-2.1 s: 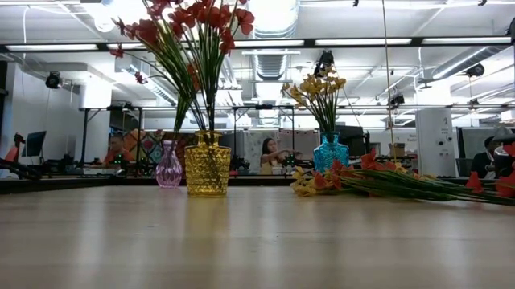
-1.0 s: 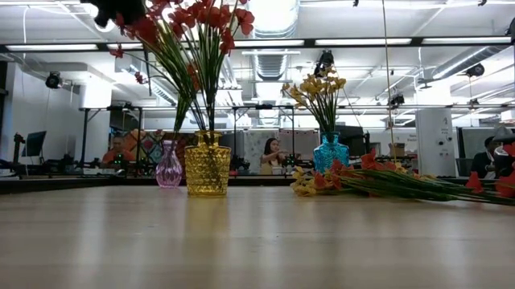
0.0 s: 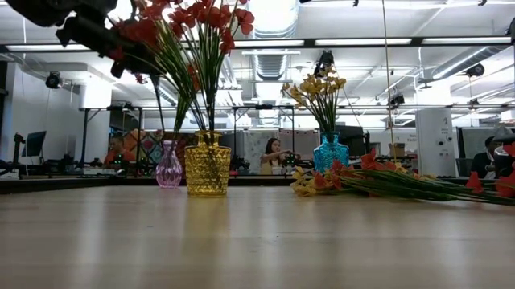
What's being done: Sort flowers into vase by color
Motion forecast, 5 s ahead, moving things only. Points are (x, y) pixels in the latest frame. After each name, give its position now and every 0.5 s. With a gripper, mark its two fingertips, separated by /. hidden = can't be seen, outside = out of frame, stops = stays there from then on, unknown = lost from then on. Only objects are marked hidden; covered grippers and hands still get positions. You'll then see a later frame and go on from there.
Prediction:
red flower bunch: (150, 52) (151, 60) (153, 72) (155, 87) (156, 98) (157, 101) stops
robot's left gripper: (165, 71)/(165, 71) (168, 77)/(168, 77) (168, 81)/(168, 81) (168, 91)/(171, 89) (161, 96)/(168, 91) (152, 97)/(160, 91) (133, 95)/(145, 87) (122, 74)/(131, 60) outside outside outside
robot's right gripper: outside outside outside outside outside outside outside outside outside outside outside/(302, 12)

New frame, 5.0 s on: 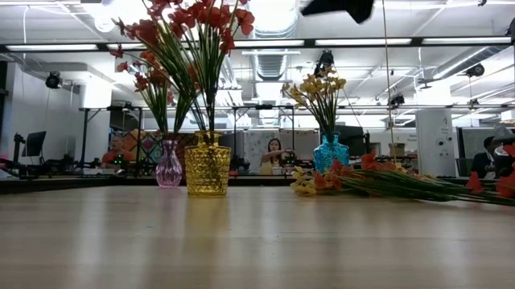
robot's right gripper: outside/(302, 12) (354, 58)/(360, 69) (364, 75)/(372, 85) (398, 130)/(409, 132) (404, 140)/(413, 141) (402, 139)/(412, 142) (401, 139)/(411, 141) (400, 138)/(411, 142) (389, 153)/(408, 154) (407, 188)/(426, 182) (407, 192)/(425, 185)

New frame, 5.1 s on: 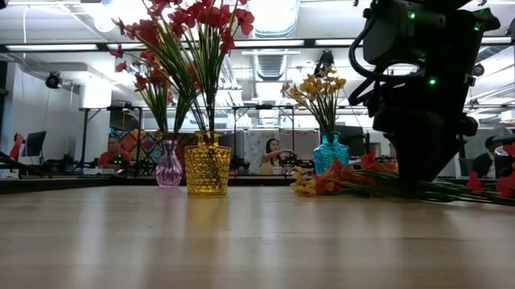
red flower bunch: (385, 180) (385, 178) (385, 178) (385, 172) (386, 163) (387, 153) (387, 121) (380, 92) (360, 84) (346, 51) (348, 25)
yellow flower bunch: (381, 188) (381, 186) (381, 186) (383, 183) (386, 176) (388, 170) (389, 144) (378, 117) (365, 112) (347, 82) (344, 59)
robot's right gripper: (408, 192)/(426, 185) (396, 159)/(415, 159) (409, 162)/(412, 161) (427, 196)/(424, 190) (416, 192)/(416, 191) (420, 170)/(420, 170) (426, 119)/(426, 119) (416, 99)/(416, 98) (399, 90)/(399, 89) (381, 58)/(381, 58) (393, 33)/(393, 33)

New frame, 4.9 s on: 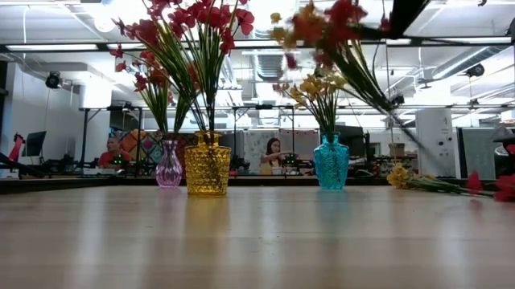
red flower bunch: (354, 31) (322, 0) hidden hidden hidden hidden hidden (382, 68) (355, 116) (340, 153) (336, 175)
yellow flower bunch: (344, 64) (347, 36) (360, 2) (396, 2) (395, 0) (378, 40) (350, 108) (323, 175) (317, 189) stops
robot's left gripper: outside outside outside outside outside outside outside outside outside (337, 4)/outside (313, 39)/(335, 23)
robot's right gripper: (394, 40)/(394, 40) outside outside outside outside outside outside outside outside stops

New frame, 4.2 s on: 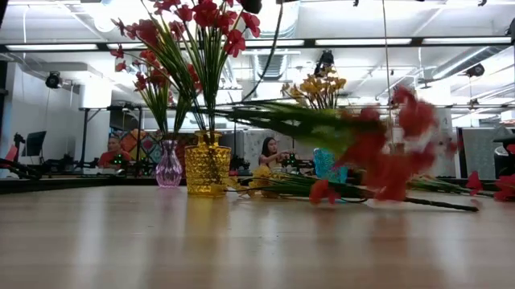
red flower bunch: (342, 140) (338, 162) (334, 183) (330, 205) stops
yellow flower bunch: (317, 189) (317, 189) (317, 189) (317, 189) (317, 189) (317, 189) (317, 189) (318, 188) (323, 184) (323, 170) (320, 119)
robot's left gripper: outside (332, 26)/(361, 10) (295, 41)/(309, 15) (253, 27)/outside outside outside outside outside stops
robot's right gripper: outside outside outside outside/(424, 1) (387, 58)/(388, 66) (339, 128)/(341, 131) (309, 163)/(318, 163) (304, 196)/(315, 193) (309, 199)/(316, 197) (311, 189)/(312, 189) (316, 126)/(317, 126)

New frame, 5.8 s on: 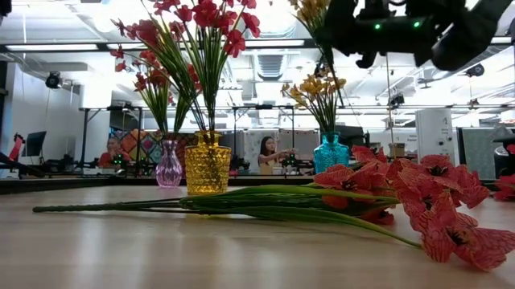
yellow flower bunch: (321, 32) (323, 47) (313, 47) (312, 63) (311, 67) (311, 67) (311, 67) (313, 101) stops
robot's right gripper: (315, 31)/(316, 32) (319, 43)/(320, 44) (309, 47)/(310, 48) (308, 62)/(309, 62) (305, 66)/(306, 66) (305, 67)/(306, 67) (305, 67)/(306, 68) (301, 70)/(308, 71) (307, 74)/(316, 75) (321, 69)/(330, 72) (324, 78)/(332, 87)

